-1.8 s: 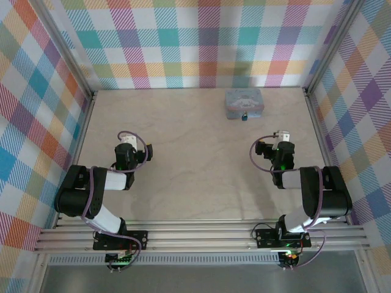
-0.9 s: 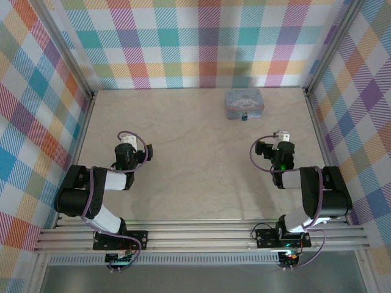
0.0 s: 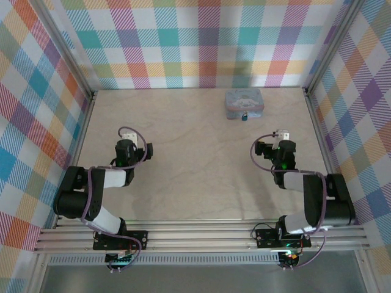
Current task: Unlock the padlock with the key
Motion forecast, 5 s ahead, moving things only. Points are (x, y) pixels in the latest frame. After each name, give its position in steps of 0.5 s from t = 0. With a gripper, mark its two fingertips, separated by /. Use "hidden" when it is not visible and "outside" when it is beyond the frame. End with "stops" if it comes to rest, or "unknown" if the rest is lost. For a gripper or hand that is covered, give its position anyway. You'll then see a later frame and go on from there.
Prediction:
light blue tin box: (244, 103) (244, 103) (242, 105) (223, 118) (208, 130) (207, 131) (212, 136) (219, 141) stops
small blue padlock: (244, 117) (244, 117) (242, 118) (227, 130) (213, 143) (209, 145) (212, 150) (215, 155) stops
robot's left gripper: (126, 143)/(147, 143) (140, 131)/(154, 127) (160, 148)/(174, 143) (158, 151)/(173, 146) (159, 148)/(173, 141) (183, 139)/(193, 133) (192, 135)/(200, 131) (198, 139)/(208, 137) (174, 141)/(186, 140) (126, 170)/(140, 164) (112, 177)/(123, 170)
robot's right gripper: (262, 140)/(283, 141) (252, 97)/(268, 100) (226, 102)/(237, 103) (206, 120)/(216, 119) (198, 111)/(212, 112) (215, 120)/(226, 123) (220, 138)/(230, 142) (225, 146)/(238, 151) (227, 143)/(239, 148) (225, 138)/(238, 142) (225, 127)/(238, 131)

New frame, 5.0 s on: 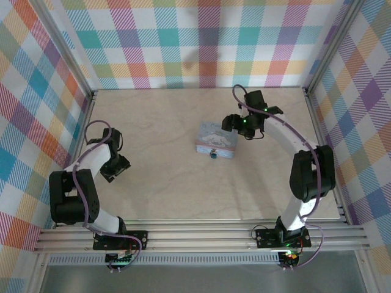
small silver key: hidden (115, 174) (122, 169) (130, 162) (151, 155) (185, 143) (194, 140) (191, 144) (190, 145) (190, 147) (192, 151)
robot's left gripper: (112, 177)/(123, 170) (110, 171)/(118, 165) (115, 168)/(117, 167) (121, 158)/(121, 158) (147, 152)/(147, 152) (184, 135)/(184, 135) (193, 136)/(193, 136) (189, 140)/(189, 140) (189, 141)/(189, 141) (188, 143)/(188, 143) (177, 140)/(184, 144)
robot's right gripper: (225, 127)/(238, 131) (226, 132)/(239, 136) (221, 129)/(234, 133) (220, 136)/(233, 139) (205, 153)/(217, 156) (202, 155)/(214, 157) (207, 153)/(218, 148) (191, 157)/(200, 148) (188, 148)/(192, 143) (191, 150)/(191, 150) (194, 153)/(194, 153)

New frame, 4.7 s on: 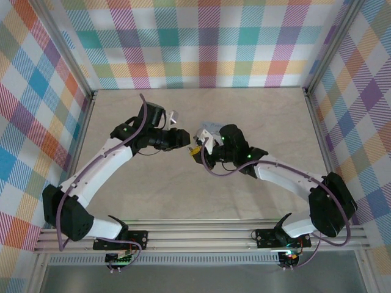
small silver key: (190, 149) (193, 152) (195, 155) (198, 158) (203, 157) (208, 156) (208, 139) (204, 130) stops
robot's left gripper: (184, 142)/(190, 141) (185, 141)/(191, 147) (196, 146)/(199, 151) (198, 152)/(199, 154) (199, 157)/(200, 158) (196, 148)/(196, 148) (199, 128)/(199, 128) (202, 129)/(202, 129) (200, 126)/(200, 126) (200, 126)/(200, 126) (201, 130)/(201, 129)
robot's right gripper: (191, 153)/(191, 153) (197, 158)/(198, 158) (198, 162)/(198, 162) (199, 162)/(199, 162) (198, 162)/(198, 162) (205, 161)/(211, 155) (211, 135)/(216, 136) (206, 129)/(209, 131) (202, 126)/(202, 126) (203, 127)/(203, 127) (203, 130)/(204, 130)

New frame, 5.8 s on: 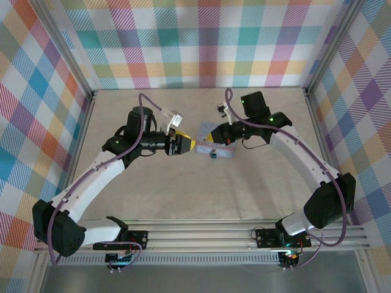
small silver key: (205, 139) (206, 145) (207, 147) (206, 149) (206, 142) (206, 137) (206, 135) (209, 135) (207, 135) (204, 138) (204, 143)
robot's left gripper: (190, 137)/(195, 143) (200, 140)/(203, 145) (206, 149)/(207, 149) (205, 149)/(205, 149) (206, 138)/(206, 138) (206, 138)/(206, 138) (205, 137)/(205, 137) (208, 132)/(208, 132) (207, 134)/(207, 134) (202, 137)/(202, 137) (203, 145)/(203, 145)
robot's right gripper: (209, 137)/(209, 137) (210, 143)/(210, 143) (209, 145)/(209, 145) (212, 134)/(217, 132) (208, 134)/(212, 134) (207, 130)/(210, 131) (206, 130)/(206, 130) (206, 123)/(208, 123) (223, 122)/(229, 124) (214, 150)/(220, 153) (216, 162)/(223, 165)

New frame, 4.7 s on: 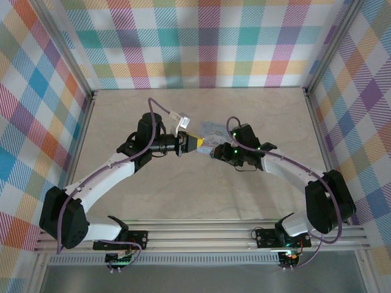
light blue tin box: (217, 140) (217, 140) (217, 139) (217, 137) (216, 134) (216, 133) (216, 132) (209, 134) (206, 135) (207, 133) (210, 132)
small blue padlock: (213, 154) hidden hidden hidden hidden hidden hidden hidden hidden (207, 146) (207, 144)
small silver key: (203, 140) (202, 143) (197, 143) (193, 148) (189, 152) (188, 156) (187, 159) (187, 163) (190, 162) (194, 158) (199, 152)
robot's left gripper: (202, 140)/(202, 140) (201, 144)/(201, 144) (194, 144)/(194, 144) (191, 148)/(191, 148) (188, 152)/(188, 152) (186, 155)/(186, 155) (186, 156)/(186, 156) (185, 160)/(185, 160) (188, 158)/(188, 158) (193, 157)/(193, 157) (199, 153)/(199, 153)
robot's right gripper: (215, 154)/(222, 156) (212, 167)/(220, 169) (210, 150)/(218, 152) (210, 147)/(218, 147) (210, 147)/(218, 148) (212, 148)/(218, 148) (213, 147)/(217, 147) (209, 149)/(213, 149) (205, 148)/(209, 148) (205, 144)/(209, 145) (206, 143)/(209, 144)

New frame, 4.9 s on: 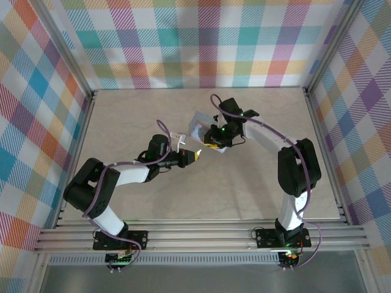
small silver key: (199, 153) (202, 148) (202, 146) (202, 150) (205, 148) (204, 148) (204, 150) (204, 149) (206, 149) stops
robot's left gripper: (198, 154)/(198, 154) (201, 150)/(201, 150) (203, 148)/(203, 148) (202, 153)/(202, 153) (204, 149)/(204, 149) (204, 150)/(204, 150) (203, 153)/(203, 153) (204, 151)/(204, 151) (206, 151)/(206, 151) (207, 150)/(207, 150) (209, 150)/(209, 150)

